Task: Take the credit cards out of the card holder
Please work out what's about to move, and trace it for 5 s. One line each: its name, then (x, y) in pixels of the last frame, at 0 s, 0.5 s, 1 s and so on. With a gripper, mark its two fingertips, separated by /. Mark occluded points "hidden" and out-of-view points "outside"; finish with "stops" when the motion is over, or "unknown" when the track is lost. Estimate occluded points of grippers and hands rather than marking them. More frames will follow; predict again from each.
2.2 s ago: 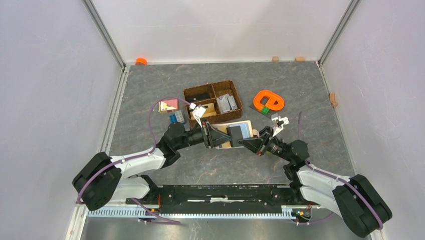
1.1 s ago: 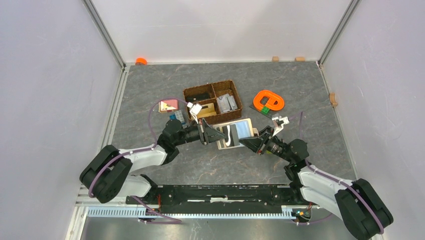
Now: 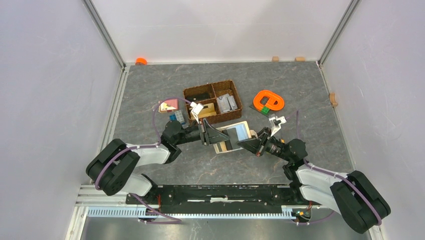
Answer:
beige card holder with blue sleeves: (232, 137) (236, 134) (238, 130) (242, 128) (248, 127) (253, 126) (257, 124) stops
black credit card: (230, 139) (228, 137) (229, 136) (228, 135) (223, 123) (217, 111) (210, 96) hidden hidden hidden hidden
gold credit card with black stripe: (222, 140) (225, 135) (228, 131) (232, 129) (238, 127) (244, 126) (248, 124) stops
robot's left gripper: (229, 136)/(229, 137) (228, 136)/(228, 136) (227, 134)/(227, 134) (225, 133)/(225, 133) (223, 133)/(223, 133) (219, 130)/(219, 130) (200, 82)/(200, 82) (200, 87)/(200, 87) (198, 92)/(198, 92) (202, 91)/(203, 95) (216, 89)/(230, 103)
robot's right gripper: (237, 142)/(237, 142) (241, 138)/(241, 137) (244, 134)/(245, 134) (248, 132)/(248, 132) (253, 131)/(253, 131) (257, 130)/(257, 130) stops

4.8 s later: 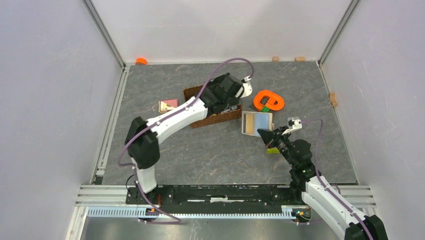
beige card holder with blue sleeves: (257, 124) (254, 123) (250, 125) (249, 124) (244, 126) (240, 130) (237, 132) (237, 133) (234, 134) (232, 136) (232, 137)
gold credit card with black stripe: (248, 123) (246, 123) (241, 125) (239, 124) (234, 127) (230, 131) (228, 134) (227, 135) (226, 136) stops
robot's left gripper: (212, 83)/(219, 99) (199, 125)/(216, 131) (203, 130)/(217, 132) (206, 129)/(218, 132) (215, 132)/(225, 137) (217, 133)/(226, 138) (219, 129)/(224, 134) (223, 133)/(223, 133) (222, 134)/(222, 134) stops
robot's right gripper: (259, 129)/(260, 129) (257, 128)/(258, 128) (253, 128)/(253, 128) (252, 129)/(253, 129) (249, 131)/(249, 131) (245, 134)/(245, 134) (244, 136)/(244, 136) (244, 136)/(244, 136) (245, 133)/(250, 130) (252, 128)/(260, 124) (243, 134)/(243, 134)

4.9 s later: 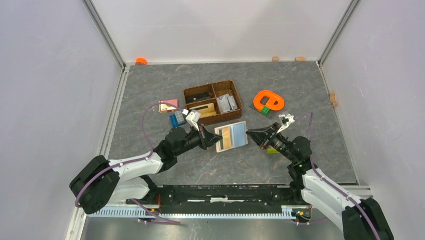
beige card holder with blue sleeves: (231, 137) (235, 139) (236, 136) (237, 134) (235, 135) (231, 135) (223, 131) (207, 127) (188, 124) (181, 123) (179, 124)
gold credit card with black stripe: (225, 138) (228, 140) (229, 138) (230, 135) (230, 137) (233, 136) (238, 132) (233, 119) (221, 105) hidden hidden
robot's left gripper: (222, 136)/(222, 136) (225, 138)/(225, 138) (224, 135)/(224, 135) (226, 133)/(226, 133) (227, 133)/(227, 133) (225, 134)/(225, 134) (220, 131)/(220, 131) (200, 124)/(200, 124) (183, 122)/(183, 122) (178, 121)/(178, 121) (178, 122)/(178, 122)
robot's right gripper: (247, 131)/(247, 130) (236, 136)/(236, 136) (233, 138)/(234, 137) (232, 138)/(232, 137) (233, 139)/(233, 139) (235, 138)/(235, 138) (240, 134)/(240, 134) (246, 123)/(246, 123) (227, 102)/(227, 102) (206, 103)/(206, 103) (210, 108)/(210, 108)

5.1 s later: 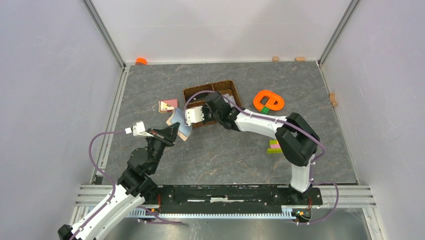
beige card holder with blue sleeves: (179, 124) (179, 125) (183, 126) (194, 129) (208, 133) (216, 133) (218, 132) (220, 133) (218, 135) (223, 139) (225, 139)
robot's left gripper: (178, 122)/(178, 122) (178, 123)/(178, 123) (181, 124)/(181, 124) (192, 126)/(192, 126) (207, 131)/(207, 131) (212, 131)/(212, 131) (213, 132)/(213, 132) (214, 134)/(214, 134) (211, 134)/(211, 134) (219, 139)/(219, 139) (223, 140)/(223, 140)
robot's right gripper: (209, 107)/(209, 107) (204, 107)/(203, 102) (208, 107)/(210, 102) (229, 138)/(237, 128) (230, 134)/(242, 125) (234, 136)/(243, 129) (234, 139)/(237, 136) (236, 141)/(236, 139) (241, 139)/(241, 135) (239, 141)/(239, 137) (237, 142)/(236, 139)

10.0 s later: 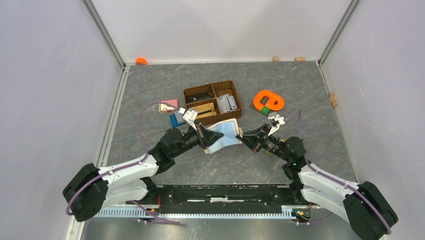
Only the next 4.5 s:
beige card holder with blue sleeves: (222, 135) (222, 136) (221, 139) (221, 140) (221, 140) (221, 139) (223, 140) (225, 141) stops
robot's left gripper: (222, 133)/(222, 133) (222, 134)/(222, 134) (220, 133)/(226, 137) (220, 133)/(228, 138) (223, 134)/(226, 135) (223, 134)/(225, 135) (225, 134)/(226, 136) (227, 137)/(228, 139) stops
robot's right gripper: (236, 135)/(237, 135) (235, 135)/(235, 135) (230, 139)/(230, 139) (230, 140)/(230, 140) (230, 139)/(230, 139) (229, 140)/(231, 136) (229, 140)/(231, 136) (231, 139)/(233, 134) (232, 140)/(233, 137) (233, 139)/(233, 138)

